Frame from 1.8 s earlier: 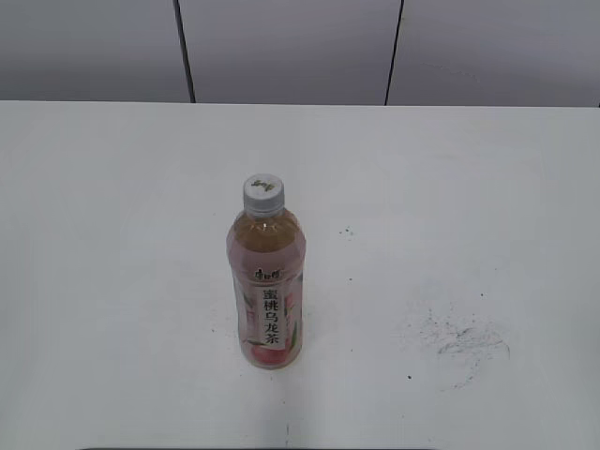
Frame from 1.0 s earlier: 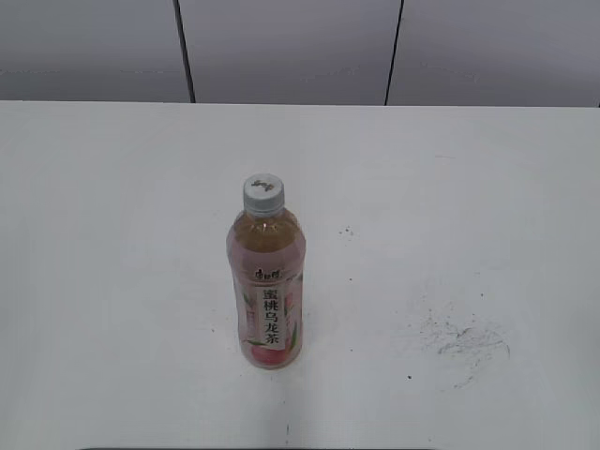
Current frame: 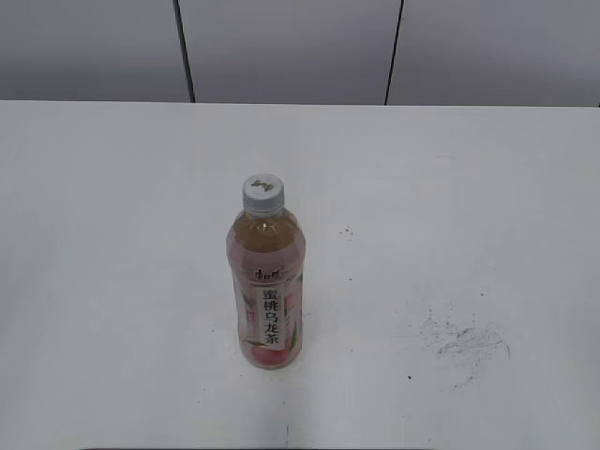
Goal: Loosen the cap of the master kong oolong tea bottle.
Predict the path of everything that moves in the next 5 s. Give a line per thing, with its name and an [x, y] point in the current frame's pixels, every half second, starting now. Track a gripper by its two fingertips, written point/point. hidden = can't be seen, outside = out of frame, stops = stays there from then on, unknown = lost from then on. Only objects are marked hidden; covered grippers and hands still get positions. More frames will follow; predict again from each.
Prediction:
robot's left gripper: outside outside outside [19, 44]/[67, 42] [74, 134]/[118, 147] [148, 178]/[178, 212] [184, 207]/[210, 256] [212, 209]/[236, 251] [257, 212]/[277, 257] [295, 225]/[316, 269] [299, 234]/[314, 268]

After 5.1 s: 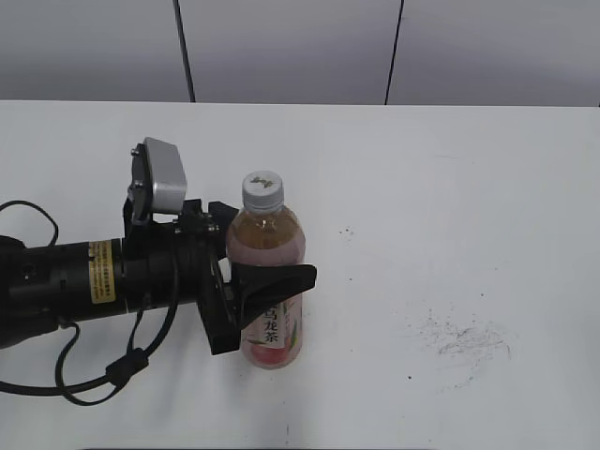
robot's right gripper: outside outside outside outside outside [502, 113]/[540, 90] [301, 114]/[354, 96] [243, 185]/[296, 166] [235, 198]/[286, 181] [249, 205]/[280, 192] [254, 209]/[272, 186]

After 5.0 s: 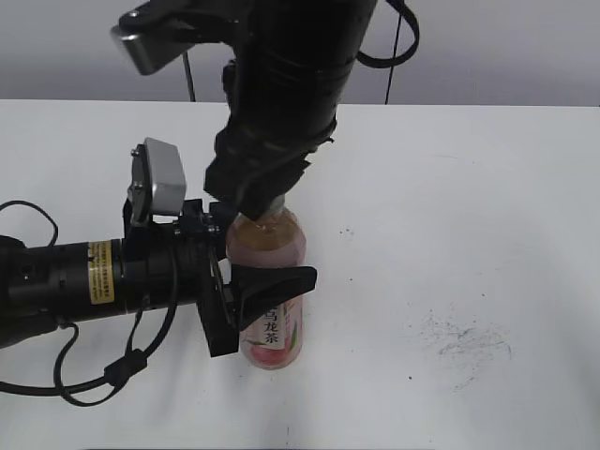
robot's right gripper: [255, 209]/[271, 186] [267, 215]/[260, 186] [277, 207]/[246, 188] [274, 220]/[248, 177] [236, 219]/[277, 183] [247, 208]/[277, 187] [257, 213]/[264, 186] [279, 209]/[251, 188] [278, 205]/[244, 192] [250, 222]/[263, 180] [242, 212]/[281, 184]

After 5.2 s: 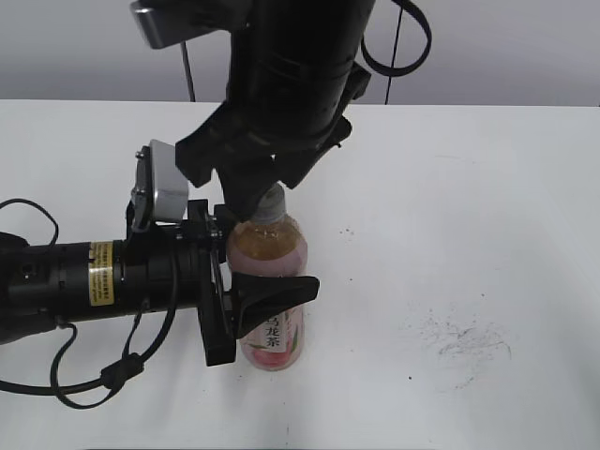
robot's right gripper: [242, 212]/[281, 185] [255, 227]/[290, 200] [258, 225]/[288, 202] [255, 213]/[281, 192] [263, 217]/[268, 189] [280, 213]/[250, 192] [284, 208]/[247, 194] [263, 227]/[276, 172] [253, 210]/[282, 189] [261, 216]/[264, 188] [274, 214]/[240, 199]

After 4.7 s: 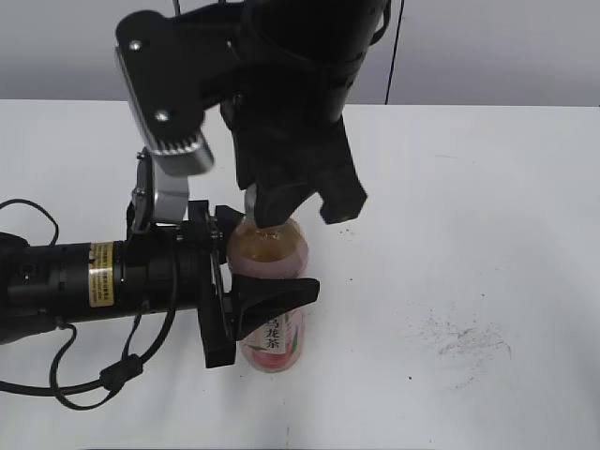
robot's right gripper: [270, 216]/[254, 189] [275, 208]/[238, 205] [280, 231]/[228, 184] [254, 220]/[292, 171] [252, 208]/[285, 187] [264, 215]/[265, 186] [277, 208]/[241, 199] [275, 207]/[238, 204] [259, 237]/[254, 175] [245, 211]/[292, 182] [255, 208]/[277, 188]

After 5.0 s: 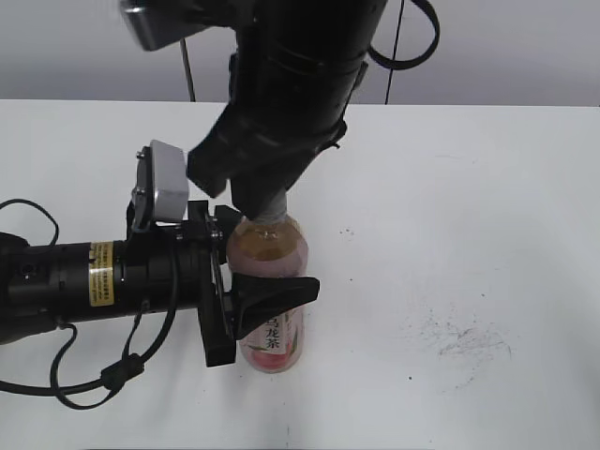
robot's right gripper: [255, 208]/[277, 188] [272, 213]/[255, 186] [281, 200]/[244, 199] [278, 199]/[242, 201] [288, 220]/[230, 174] [242, 215]/[288, 169] [249, 201]/[279, 183] [239, 209]/[285, 180] [239, 211]/[283, 182] [248, 216]/[275, 196] [260, 221]/[264, 192]

